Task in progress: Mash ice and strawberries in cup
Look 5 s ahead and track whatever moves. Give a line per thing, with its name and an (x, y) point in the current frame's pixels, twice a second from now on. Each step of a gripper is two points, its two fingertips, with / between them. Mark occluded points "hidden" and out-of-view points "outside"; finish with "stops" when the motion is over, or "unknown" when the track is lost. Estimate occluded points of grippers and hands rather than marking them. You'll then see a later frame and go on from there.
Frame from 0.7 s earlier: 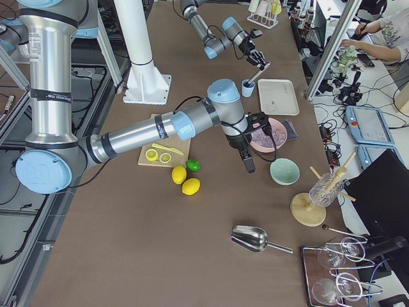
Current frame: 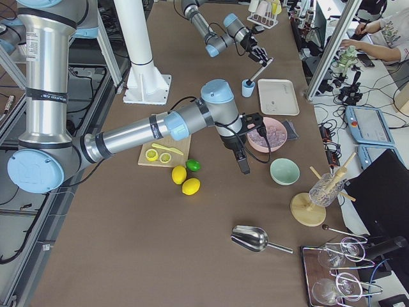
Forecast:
metal muddler with black tip: (260, 71) (259, 72) (258, 73) (258, 74) (264, 60) (271, 45) (275, 32) (268, 20) (261, 13) (252, 13) (244, 19)
robot's left gripper: (268, 66)/(266, 67) (270, 60)/(268, 61) (268, 65)/(265, 66) (266, 69)/(263, 71) (267, 67)/(265, 68) (279, 43)/(276, 44) (286, 23)/(285, 24) (279, 17)/(278, 18) (269, 9)/(269, 10) (260, 12)/(259, 14) (250, 20)/(249, 22)
robot's right gripper: (241, 155)/(247, 173) (241, 154)/(247, 172) (239, 154)/(245, 172) (239, 154)/(245, 171) (239, 154)/(245, 172) (238, 155)/(244, 172) (238, 155)/(244, 173) (236, 153)/(242, 171) (236, 148)/(243, 166) stops

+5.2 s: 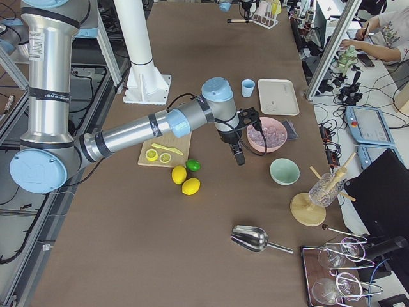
robot's left gripper: (247, 20)/(246, 22) (242, 21)/(242, 24) (242, 22)/(241, 26) (247, 17)/(245, 24) (256, 6)/(255, 13) outside/(258, 0) outside outside outside stops
robot's right gripper: (235, 146)/(242, 164) (236, 145)/(244, 162) (237, 144)/(245, 161) (238, 145)/(246, 162) (252, 147)/(260, 163) (256, 141)/(265, 156) (254, 147)/(262, 163) (249, 156)/(255, 174) (252, 156)/(257, 174) (254, 154)/(260, 172) (255, 152)/(261, 171)

